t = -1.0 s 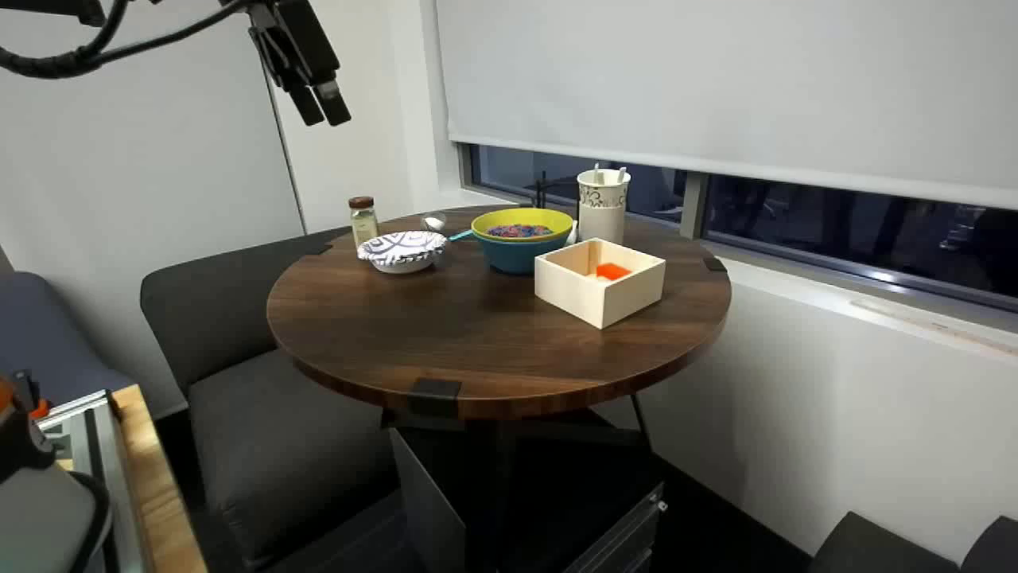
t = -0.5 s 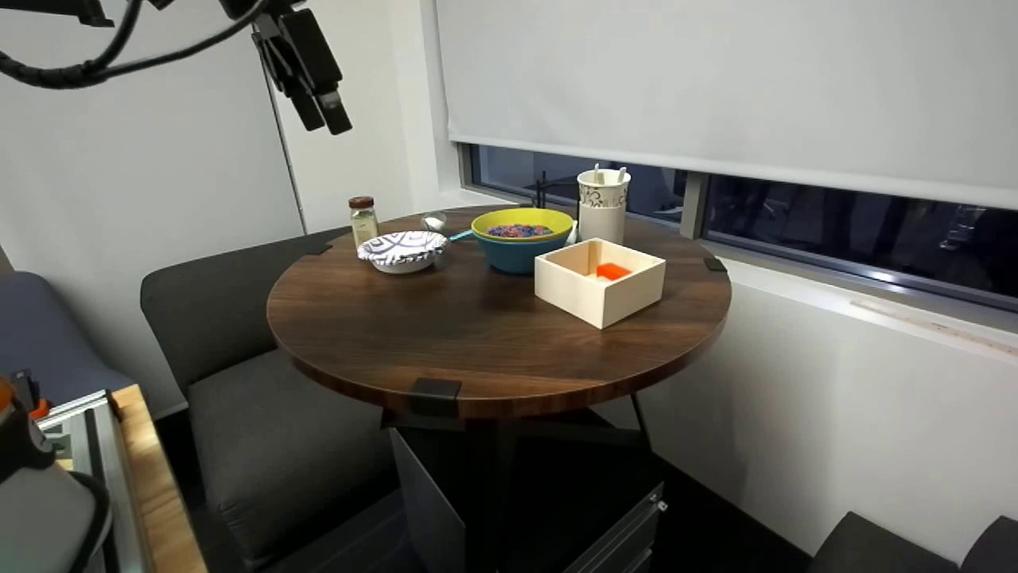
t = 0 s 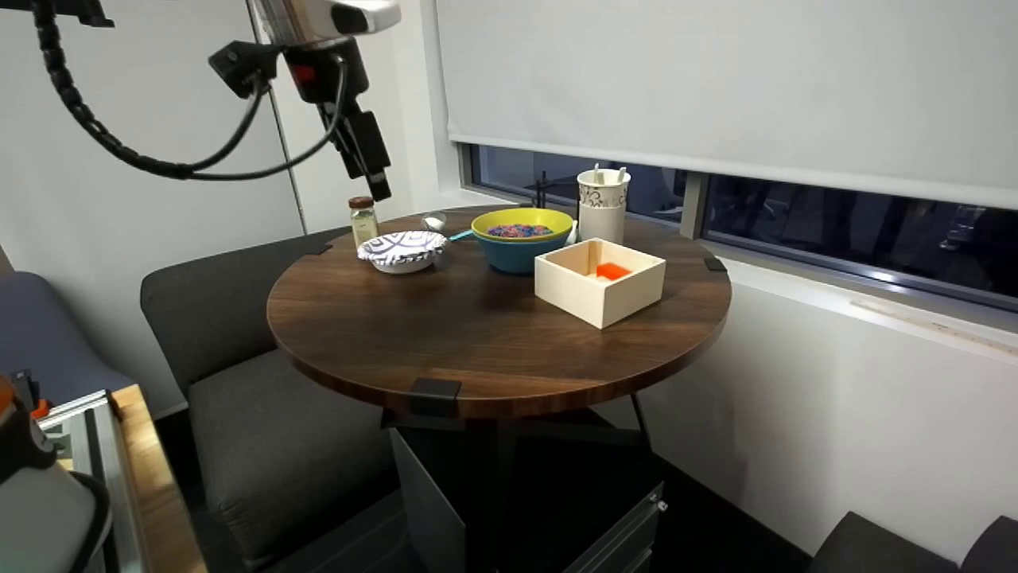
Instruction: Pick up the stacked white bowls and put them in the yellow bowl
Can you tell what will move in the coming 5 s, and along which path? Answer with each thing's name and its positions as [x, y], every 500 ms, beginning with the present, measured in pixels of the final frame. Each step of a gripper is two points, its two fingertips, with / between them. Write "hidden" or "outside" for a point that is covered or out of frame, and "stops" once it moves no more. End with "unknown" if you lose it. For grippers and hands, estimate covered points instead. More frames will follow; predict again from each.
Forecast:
stacked white bowls with patterned cloth: [402, 251] [402, 251] [402, 251] [402, 251] [400, 249] [414, 218] [442, 190] [472, 194] [502, 199] [514, 207] [514, 217]
gripper: [382, 198]/[358, 178] [399, 258]/[380, 223] [409, 277]/[391, 237] [417, 286]/[406, 261] [413, 273]/[411, 269] [428, 248]/[427, 246] [461, 187]/[460, 185] [505, 187]/[504, 185] [517, 214]/[517, 211] [520, 224]/[518, 215] [507, 208]/[489, 184]

